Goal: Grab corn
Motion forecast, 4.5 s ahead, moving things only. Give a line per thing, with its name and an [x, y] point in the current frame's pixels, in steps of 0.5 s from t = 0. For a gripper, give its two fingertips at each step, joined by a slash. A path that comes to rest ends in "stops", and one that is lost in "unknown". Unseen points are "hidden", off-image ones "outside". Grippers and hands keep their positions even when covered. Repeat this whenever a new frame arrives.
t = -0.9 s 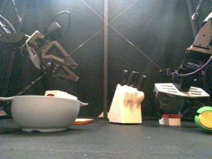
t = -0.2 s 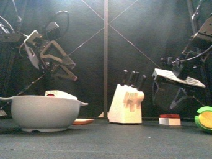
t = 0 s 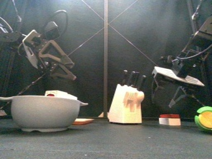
left gripper: [73, 65]/[75, 78] [72, 65]/[74, 79] [71, 67]/[73, 80] [71, 67]/[73, 81] [67, 61]/[71, 76] [65, 60]/[69, 75] [63, 54]/[69, 69] [63, 55]/[69, 68] [63, 58]/[68, 71] [63, 59]/[67, 72]
right gripper: [153, 103]/[170, 107] [152, 102]/[169, 107] [153, 102]/[169, 108] [153, 102]/[170, 108] [149, 83]/[165, 93] [151, 60]/[164, 79] [182, 67]/[185, 72] [195, 90]/[193, 87] [194, 109]/[194, 106] [192, 120]/[196, 117]

